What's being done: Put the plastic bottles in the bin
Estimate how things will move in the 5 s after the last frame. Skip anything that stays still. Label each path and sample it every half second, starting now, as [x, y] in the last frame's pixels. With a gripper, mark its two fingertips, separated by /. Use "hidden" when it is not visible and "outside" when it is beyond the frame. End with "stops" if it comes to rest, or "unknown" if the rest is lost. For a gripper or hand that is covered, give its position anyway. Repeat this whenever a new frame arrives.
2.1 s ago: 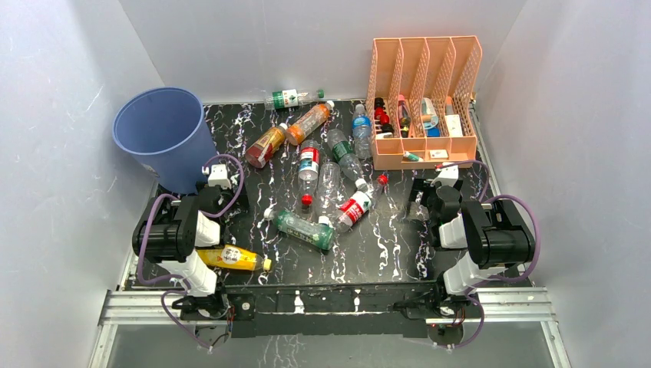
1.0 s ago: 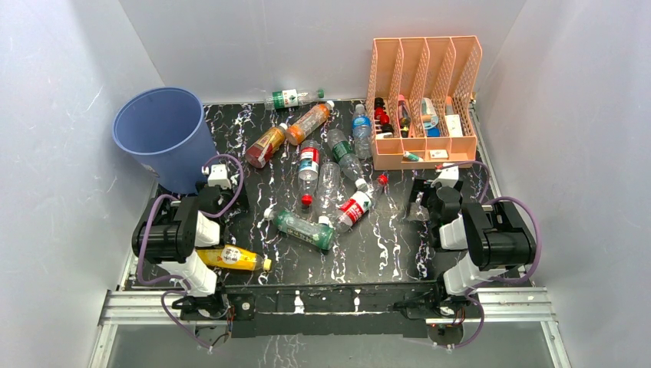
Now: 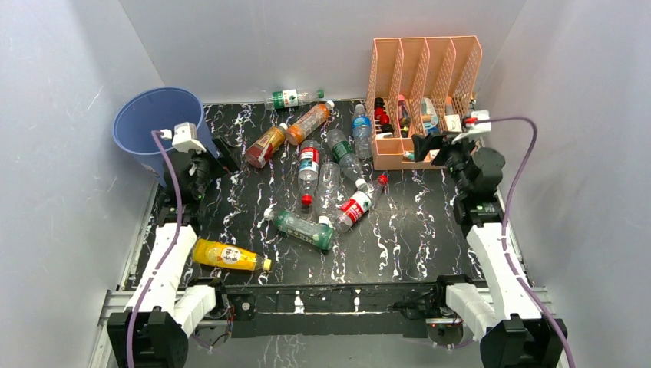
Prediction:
green label bottle with green base: [301, 229] [301, 229] [301, 229] [301, 229] [301, 229] [301, 229] [301, 229] [298, 222] [280, 189] [217, 140] [159, 100]
left gripper: [181, 144]/[221, 137] [201, 123]/[233, 158] [231, 145]/[254, 185] [286, 185]/[293, 226] [305, 205]/[313, 244] [307, 198]/[298, 235] [306, 207]/[286, 236] [302, 209]/[285, 226] [288, 180]/[268, 198] [225, 130]/[206, 149] [167, 89]/[149, 108]
right gripper: [414, 136]/[448, 140] [432, 138]/[438, 166] [420, 153]/[413, 187] [404, 167]/[394, 199] [385, 174]/[381, 209] [385, 178]/[381, 212] [390, 174]/[378, 208] stops

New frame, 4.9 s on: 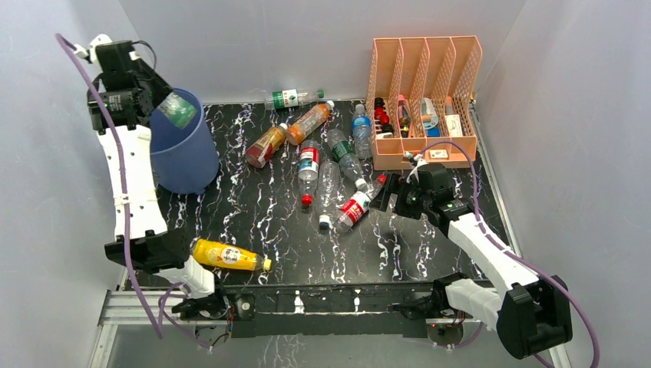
left gripper: [172, 88]/[155, 108] [153, 78]/[154, 105] [150, 64]/[180, 101] [170, 104]/[202, 139] [187, 137]/[218, 171] [192, 152]/[221, 186] [193, 169]/[221, 199] [220, 218]/[205, 263] [224, 226]/[203, 270] [229, 224]/[214, 265] [230, 227]/[210, 252]
right gripper: [389, 174]/[375, 208] [385, 177]/[372, 211] [378, 178]/[366, 212] [353, 176]/[343, 212] [327, 180]/[321, 217] [284, 208]/[286, 245] [249, 235]/[259, 272] [263, 238]/[272, 274] [286, 212]/[287, 248] [299, 200]/[295, 237] [307, 199]/[301, 235]

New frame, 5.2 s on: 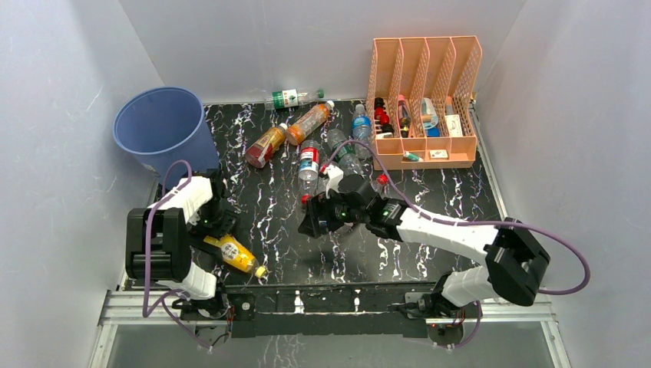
yellow juice bottle: [231, 251] [235, 237] [228, 193] [213, 140] [188, 113] [163, 97] [158, 100] [165, 133] [169, 151] stops
left gripper: [230, 228]/[209, 246] [237, 218]/[218, 234] [232, 175]/[210, 191] [221, 122]/[196, 140] [199, 95]/[173, 112] [176, 79]/[149, 93] [170, 80]/[144, 94] [148, 45]/[161, 76] [170, 57]/[198, 97] [240, 125]/[255, 164] [293, 152]/[300, 191]
right gripper: [310, 198]/[304, 235] [318, 200]/[315, 237] [321, 204]/[323, 241] [324, 205]/[327, 243] [335, 207]/[335, 244] [347, 210]/[345, 247] [347, 210]/[345, 248] [344, 210]/[344, 247] [341, 198]/[339, 235] [338, 173]/[329, 209] [338, 167]/[331, 203]

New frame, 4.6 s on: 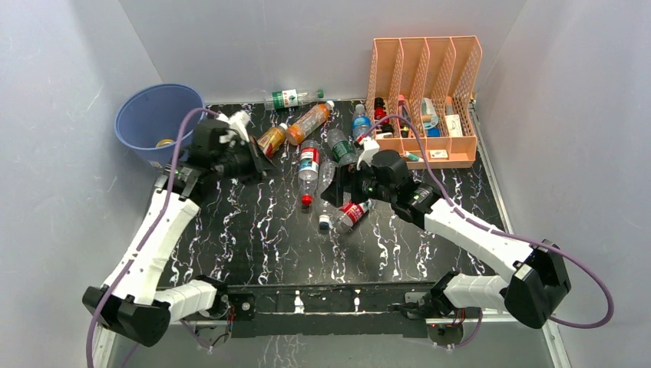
red label bottle with red cap: [357, 205] [357, 205] [357, 205] [357, 205] [357, 205] [357, 205] [357, 205] [359, 205] [350, 172] [285, 109] [192, 77]
left gripper: [254, 139]/[267, 178] [302, 155]/[309, 195] [331, 166]/[331, 206] [327, 160]/[330, 200] [332, 160]/[337, 200] [360, 172]/[353, 208] [347, 190]/[369, 210] [347, 195]/[368, 210] [337, 165]/[359, 179] [271, 106]/[296, 110] [181, 84]/[209, 79]
right gripper: [338, 168]/[328, 203] [338, 167]/[332, 203] [343, 174]/[338, 209] [350, 174]/[344, 210] [366, 168]/[360, 205] [400, 158]/[389, 194] [406, 160]/[391, 197] [408, 162]/[392, 198] [409, 163]/[392, 200] [406, 165]/[387, 201] [402, 169]/[382, 205]

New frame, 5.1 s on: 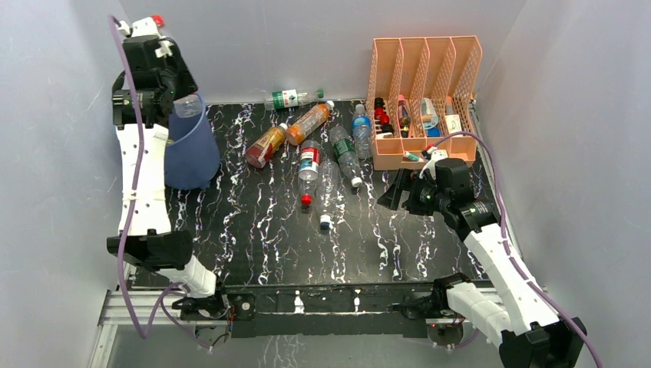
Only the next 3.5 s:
red label bottle with red cap: [175, 72] [163, 84] [165, 117] [166, 125] stops
left gripper: [165, 81]/[193, 74] [153, 91]/[180, 84] [144, 104]/[185, 87] [199, 103]/[231, 109] [266, 99]/[284, 135] [305, 131]/[320, 169] [329, 161]/[345, 193] [338, 179]/[361, 203]
right gripper: [401, 170]/[381, 205] [396, 169]/[379, 206] [396, 169]/[378, 205] [393, 166]/[373, 202] [390, 163]/[367, 198] [383, 168]/[361, 202] [378, 172]/[357, 206] [376, 174]/[361, 208]

